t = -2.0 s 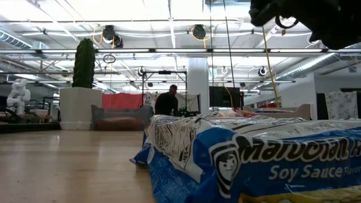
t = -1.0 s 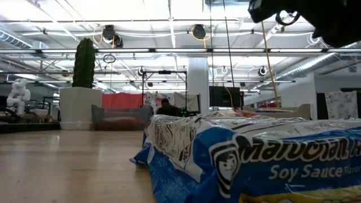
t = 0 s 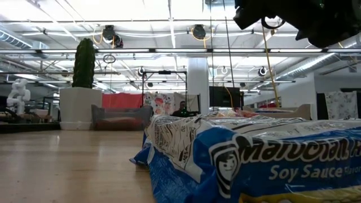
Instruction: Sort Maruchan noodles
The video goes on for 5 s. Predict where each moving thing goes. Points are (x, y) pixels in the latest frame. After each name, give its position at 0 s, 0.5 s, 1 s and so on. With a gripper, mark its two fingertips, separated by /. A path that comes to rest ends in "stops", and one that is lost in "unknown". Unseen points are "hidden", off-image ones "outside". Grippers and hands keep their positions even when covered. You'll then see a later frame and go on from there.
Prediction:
robot's left gripper: outside outside outside outside outside outside outside outside (180, 2)/outside (186, 6)/outside (184, 8)/outside

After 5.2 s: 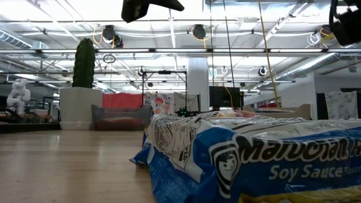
robot's left gripper: (182, 11)/outside (170, 23)/(175, 12) (157, 26)/(161, 15) (158, 28)/(162, 18) (146, 33)/(151, 21) (118, 46)/(122, 34) (125, 46)/(129, 35) (150, 53)/(156, 44) (152, 49)/(160, 39) (165, 46)/(174, 37) (170, 54)/(178, 46)
robot's right gripper: outside outside outside outside outside outside (349, 6)/outside (306, 68)/(319, 81) (286, 109)/(299, 122) (292, 123)/(300, 134) (296, 130)/(296, 130)

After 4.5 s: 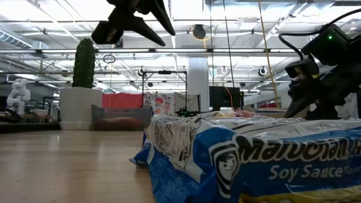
red Maruchan noodle packet: (252, 116) (255, 111) (258, 107) (256, 94) (234, 74) (227, 50) (225, 30) (222, 11) (224, 2) stops
robot's left gripper: (165, 46)/(174, 37) (170, 54)/(178, 46) (180, 54)/(187, 47) (188, 59)/(198, 45) (185, 64)/(194, 49) (193, 42)/(195, 22) (197, 27)/(195, 6) (210, 33)/(206, 11) (218, 4)/outside (222, 15)/outside outside
robot's right gripper: (292, 123)/(300, 134) (296, 130)/(296, 130) (268, 94)/(268, 94) (254, 69)/(254, 69) (236, 45)/(236, 45) (226, 11)/(226, 11) outside outside outside outside outside

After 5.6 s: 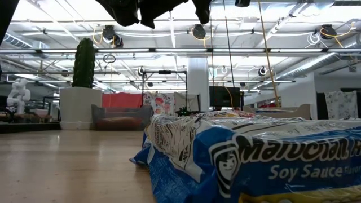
red Maruchan noodle packet: hidden (203, 0) (205, 0) (213, 0) (219, 1) (220, 2) (204, 12) (184, 33) (162, 52) (141, 66) (130, 86)
robot's left gripper: outside outside outside outside outside (217, 3)/outside (202, 15)/(199, 6) (183, 33)/(181, 25) (162, 57)/(163, 51) (138, 71)/(141, 66) (127, 85)/(131, 82)
robot's right gripper: outside outside outside outside outside outside outside outside/(230, 3) (231, 3)/(231, 13) (235, 14)/(235, 23) (234, 8)/(234, 16)

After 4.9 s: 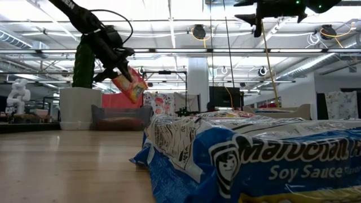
red Maruchan noodle packet: (130, 85) (127, 92) (124, 100) (120, 104) (119, 109) stops
robot's left gripper: (127, 85)/(132, 81) (126, 88)/(131, 85) (120, 99)/(129, 94) (109, 100)/(120, 95) (107, 84)/(118, 78) (117, 73)/(127, 64) (135, 53)/(146, 39) (134, 49)/(144, 34) (109, 70)/(122, 53) (99, 68)/(112, 48) (99, 67)/(112, 48)
robot's right gripper: (234, 7)/(234, 16) (235, 7)/(235, 16) (230, 1)/(229, 10) outside/(223, 2) outside/(220, 4) outside/(221, 4) outside/(251, 12) (275, 33)/(274, 50) (283, 77)/(276, 95) (272, 115)/(266, 125) (271, 113)/(263, 123)

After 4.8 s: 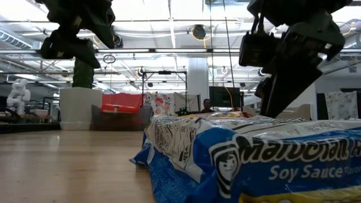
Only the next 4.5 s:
red noodle packet with white label: (218, 120) (218, 120) (217, 119) (212, 115) (208, 111) (213, 99) (219, 92) (221, 91) (224, 92) (229, 92)
robot's left gripper: (99, 67)/(112, 48) (103, 65)/(116, 47) (108, 65)/(120, 48) (115, 67)/(128, 53) (122, 91)/(141, 76) (164, 57)/(175, 33) (163, 62)/(172, 47) (182, 91)/(195, 78) (199, 97)/(214, 86) (208, 93)/(212, 89)
robot's right gripper: (268, 114)/(262, 122) (264, 113)/(255, 124) (257, 127)/(252, 133) (256, 122)/(256, 122) (244, 94)/(244, 94) (242, 58)/(242, 58) (236, 55)/(236, 55) (235, 51)/(235, 51) stops

